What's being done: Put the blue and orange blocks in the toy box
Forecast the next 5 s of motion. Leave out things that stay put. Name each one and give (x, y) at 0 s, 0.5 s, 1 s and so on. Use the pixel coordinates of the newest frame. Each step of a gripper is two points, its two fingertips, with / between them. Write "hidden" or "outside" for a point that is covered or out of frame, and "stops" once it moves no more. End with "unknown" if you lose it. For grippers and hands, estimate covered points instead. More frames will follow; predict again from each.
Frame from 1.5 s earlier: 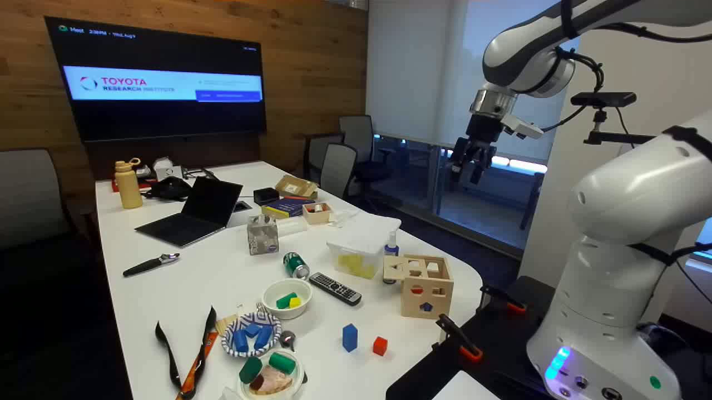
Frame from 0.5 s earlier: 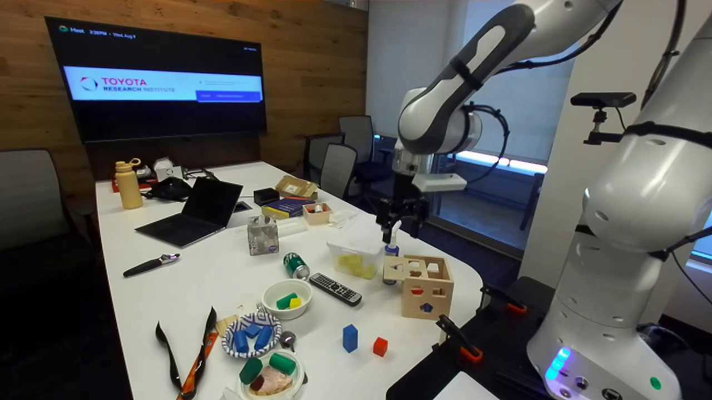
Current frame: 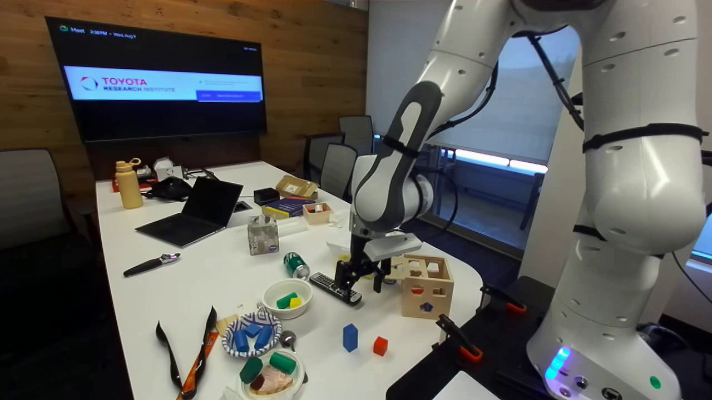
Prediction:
blue block: (349, 338) (349, 338) (349, 338) (349, 338) (352, 335) (368, 310) (389, 277) (408, 246) (411, 243) (413, 246) (415, 251)
gripper: (375, 291)/(347, 301) (356, 324)/(328, 335) (353, 333)/(324, 344) (360, 333)/(332, 343) (356, 335)/(345, 340) (357, 317)/(346, 321) (377, 270)/(367, 272) (413, 249)/(403, 249) (416, 246)/(406, 245) (418, 253)/(408, 252) (419, 255)/(410, 255)

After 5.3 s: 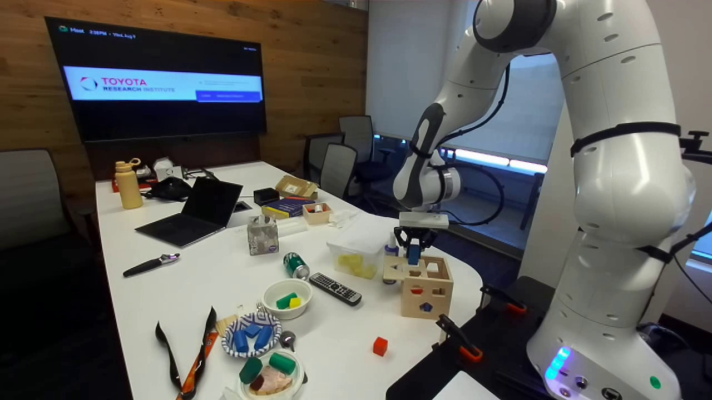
gripper: (418, 257)/(409, 256) (417, 257)/(407, 256) (417, 257)/(408, 256) (423, 264)/(413, 263) (430, 265)/(408, 264) (426, 265)/(398, 265) (399, 283)/(369, 289) (398, 303)/(371, 316) (398, 317)/(379, 335) (391, 328)/(375, 347) (387, 343)/(378, 354)

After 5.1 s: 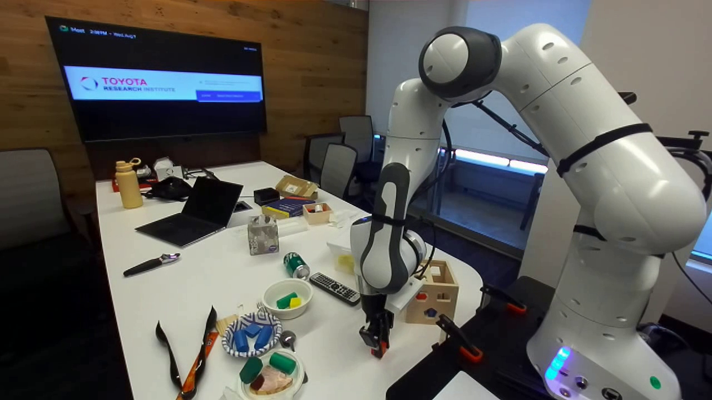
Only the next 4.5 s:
orange block: (379, 348) (379, 324) (382, 298) (402, 257) (413, 252) (416, 258) (419, 263) stops
gripper: (385, 346)/(378, 354) (381, 335)/(374, 341) (387, 301)/(376, 304) (409, 260)/(398, 261) (418, 255)/(408, 255) (422, 261)/(412, 261) (425, 266)/(415, 266) stops

